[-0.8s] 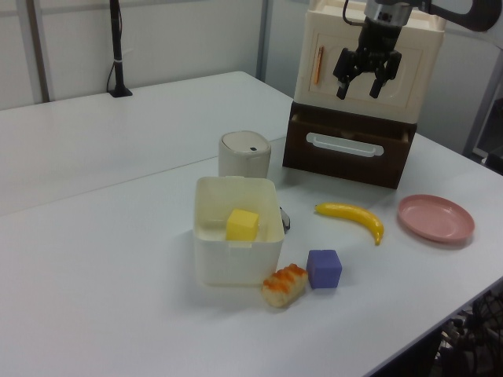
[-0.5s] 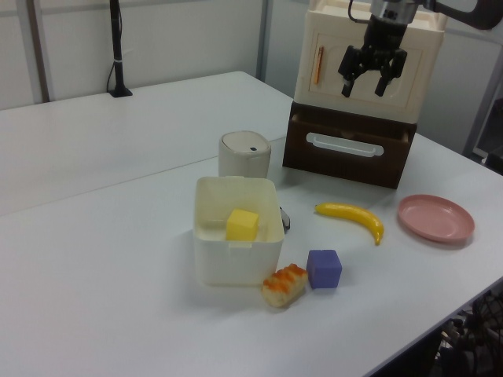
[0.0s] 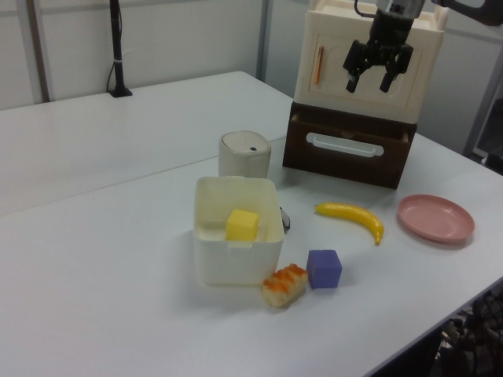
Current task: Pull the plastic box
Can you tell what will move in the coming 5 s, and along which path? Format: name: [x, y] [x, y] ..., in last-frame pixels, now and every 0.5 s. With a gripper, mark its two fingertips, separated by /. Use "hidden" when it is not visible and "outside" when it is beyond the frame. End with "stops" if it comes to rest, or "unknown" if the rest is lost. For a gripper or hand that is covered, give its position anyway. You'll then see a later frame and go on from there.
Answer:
white plastic box: [238, 229] [238, 229] [238, 229] [238, 229] [238, 229] [238, 229] [238, 229] [238, 229] [238, 229] [239, 229] [247, 222]
yellow cube: [242, 226] [242, 226] [242, 226] [242, 226] [242, 226] [242, 226] [242, 226] [242, 226] [242, 226] [244, 225] [254, 220]
gripper: [384, 92]/[352, 92] [381, 92]/[350, 93] [370, 101]/[339, 102] [376, 110]/[348, 113] [367, 113]/[339, 116] [332, 125]/[307, 131] [281, 149]/[269, 162] [261, 176]/[253, 193] [258, 200]/[253, 221] [270, 198]/[269, 219] [282, 191]/[283, 212]

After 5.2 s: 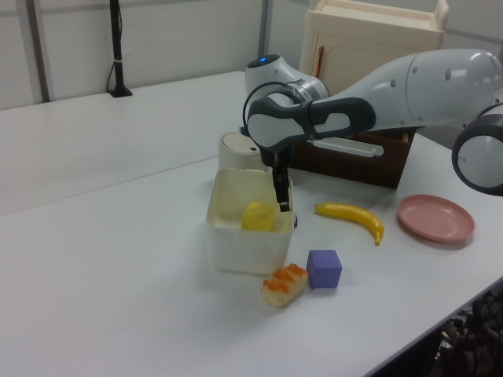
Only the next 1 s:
gripper: [285, 189]/[286, 210] [287, 176]/[287, 197] [324, 139]/[302, 153]

